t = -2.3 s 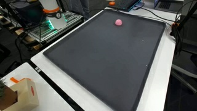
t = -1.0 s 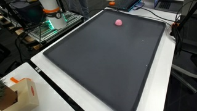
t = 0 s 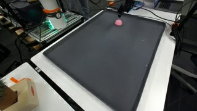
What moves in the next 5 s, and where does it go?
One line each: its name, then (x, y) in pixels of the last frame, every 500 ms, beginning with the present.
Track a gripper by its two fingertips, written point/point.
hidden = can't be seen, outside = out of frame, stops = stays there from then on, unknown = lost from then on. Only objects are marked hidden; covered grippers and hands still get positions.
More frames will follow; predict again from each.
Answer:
gripper: (119, 17)/(126, 13) (120, 21)/(128, 18) (117, 24)/(126, 21) (115, 26)/(125, 24) (114, 27)/(123, 24) (116, 25)/(123, 20) (119, 24)/(124, 19) (125, 20)/(126, 14) (128, 18)/(125, 12) (127, 17)/(122, 12) (125, 18)/(119, 13)

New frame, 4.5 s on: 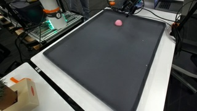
gripper: (127, 17)/(122, 12) (124, 18)/(119, 13) (123, 18)/(117, 14) (122, 18)/(117, 14) (124, 16)/(120, 11) (128, 12)/(125, 7) (128, 13)/(125, 8) (125, 18)/(122, 12) (121, 22)/(118, 16) (119, 23)/(117, 18) (119, 24)/(117, 20)

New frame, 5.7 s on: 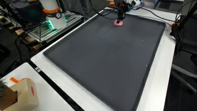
gripper: (118, 23)/(118, 23) (118, 23)/(118, 23) (118, 23)/(118, 23) (119, 24)/(118, 20) (122, 22)/(120, 16) (124, 21)/(126, 15) (117, 24)/(122, 18) (113, 24)/(121, 20) (113, 24)/(123, 21) (110, 23)/(120, 21) (109, 23)/(119, 22)

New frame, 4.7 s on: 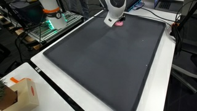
gripper: (110, 23)/(120, 21) (108, 24)/(118, 22) (107, 23)/(117, 23) (109, 23)/(119, 22) (113, 24)/(122, 21) (118, 24)/(126, 19) (123, 22)/(127, 16) (125, 19)/(125, 14) (125, 18)/(121, 13) (127, 19)/(120, 15) (129, 18)/(120, 16)

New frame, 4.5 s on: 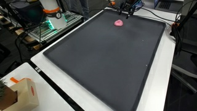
gripper: (127, 19)/(120, 15) (129, 18)/(120, 16) (128, 19)/(119, 16) (128, 18)/(119, 15) (130, 14)/(122, 10) (131, 7)/(125, 3) (132, 3)/outside (129, 7)/(128, 3) (123, 15)/(127, 12) (119, 19)/(125, 16) (116, 21)/(123, 19)

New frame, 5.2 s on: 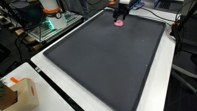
gripper: (116, 22)/(123, 20) (116, 24)/(121, 22) (118, 23)/(119, 23) (118, 23)/(119, 23) (117, 23)/(121, 22) (115, 21)/(123, 18) (117, 19)/(122, 15) (121, 20)/(122, 16) (124, 20)/(121, 16) (125, 19)/(120, 15) (125, 20)/(119, 16)

